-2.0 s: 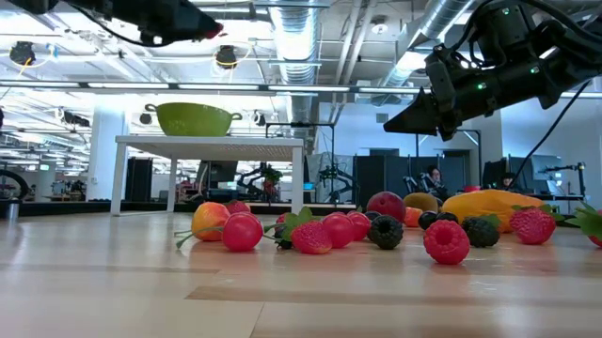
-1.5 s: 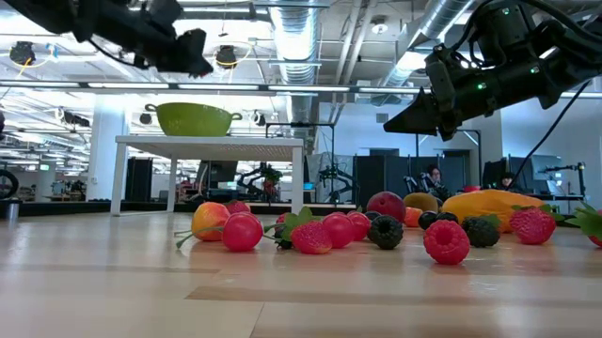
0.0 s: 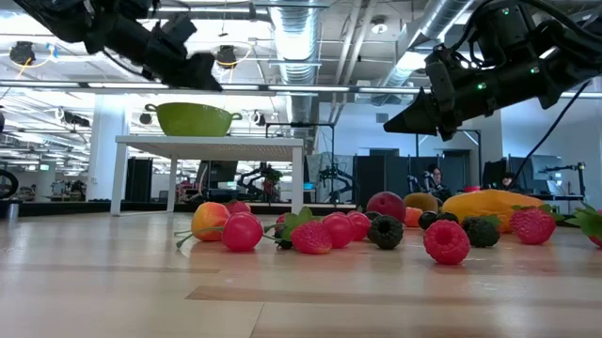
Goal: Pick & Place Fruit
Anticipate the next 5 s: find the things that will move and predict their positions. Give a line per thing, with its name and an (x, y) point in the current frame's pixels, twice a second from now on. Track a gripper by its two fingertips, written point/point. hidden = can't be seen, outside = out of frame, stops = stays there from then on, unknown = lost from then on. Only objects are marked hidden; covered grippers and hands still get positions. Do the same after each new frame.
robot's left gripper: (205, 85)/(221, 87) (234, 45)/(236, 36) (238, 93)/(221, 85) (228, 166)/(203, 166) (226, 195)/(201, 198) (225, 213)/(197, 218) (227, 224)/(200, 231) (224, 225)/(211, 228) (223, 226)/(217, 227) stops

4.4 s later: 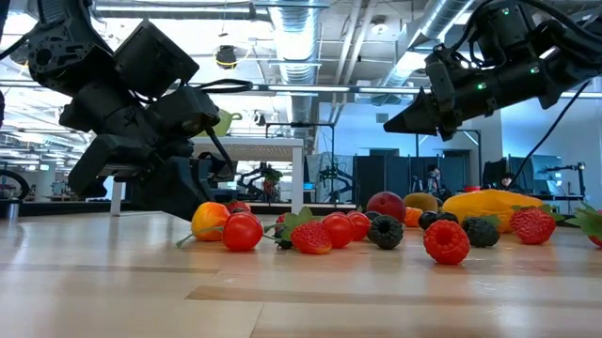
dark cherry: hidden hidden (268, 148) (250, 96) (231, 44) (211, 78) hidden hidden hidden hidden hidden
robot's left gripper: (219, 227)/(219, 227) (219, 227)/(219, 227) (257, 146)/(257, 146) (252, 21)/(252, 21) (226, 53)/(226, 53) (205, 82)/(205, 82) (197, 92)/(197, 92) (195, 91)/(201, 93) (218, 75)/(223, 75) (244, 41)/(240, 35) (234, 102)/(223, 97)

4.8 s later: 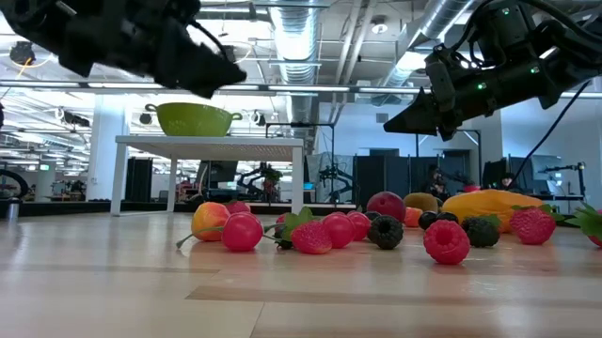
small yellow-red peach: (212, 222) (212, 222) (212, 222) (212, 222) (212, 222) (212, 222) (212, 222) (212, 222) (213, 222) (220, 202) hidden
robot's left gripper: (244, 79)/(236, 74) (218, 124)/(203, 120) (223, 165)/(186, 167) (220, 173)/(177, 176) (233, 205)/(191, 218) (244, 228)/(210, 245) (234, 234)/(219, 242) (235, 233)/(219, 242) (235, 233)/(219, 242) (236, 227)/(219, 236) (249, 69)/(253, 70)

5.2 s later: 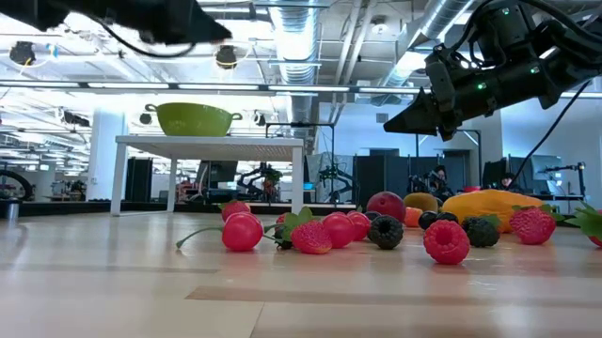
robot's left gripper: (220, 35)/(228, 33) (197, 51)/(207, 52) (209, 84)/(218, 84) (208, 88)/(217, 88) (207, 85)/(222, 85) (243, 43)/(243, 32) (241, 53)/(234, 48) (248, 114)/(233, 116) (248, 167)/(234, 174) (246, 192)/(233, 200) (242, 218)/(227, 227)

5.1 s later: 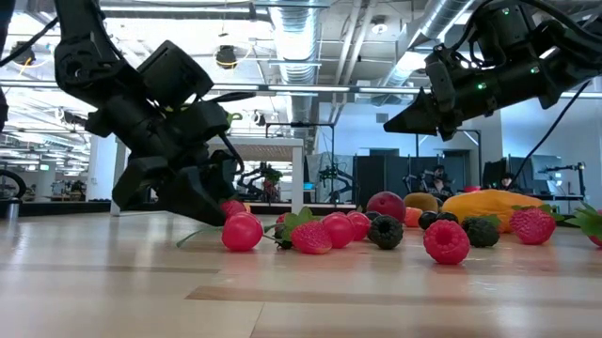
red strawberry: (231, 212) (231, 212) (231, 212) (273, 69) hidden hidden hidden hidden hidden hidden hidden
robot's left gripper: (243, 219)/(227, 229) (241, 220)/(230, 227) (243, 218)/(232, 224) (266, 36)/(269, 33) (198, 8)/(208, 9) (196, 57)/(207, 62) (202, 86)/(213, 92) (195, 85)/(210, 93) (217, 71)/(233, 78) (246, 92)/(247, 85) (228, 141)/(229, 144)

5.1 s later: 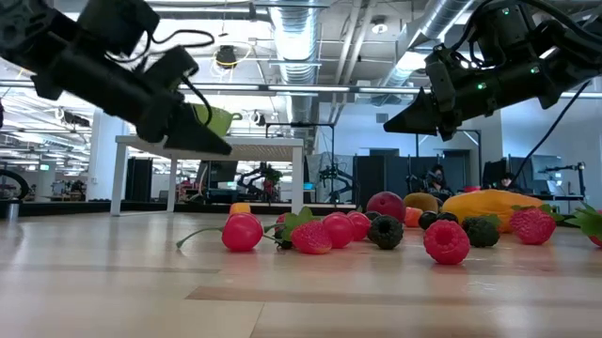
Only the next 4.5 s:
orange segment: (240, 211) (240, 211) (241, 211) (241, 211) (242, 211) (244, 210) (256, 180) hidden hidden hidden
robot's left gripper: (229, 149)/(231, 153) (235, 177)/(242, 185) (236, 197)/(245, 203) (245, 216)/(252, 224) (246, 217)/(251, 223) (247, 219)/(250, 222) (250, 216)/(252, 219) (259, 43)/(263, 38) (203, 31)/(212, 33) (185, 71)/(195, 74)

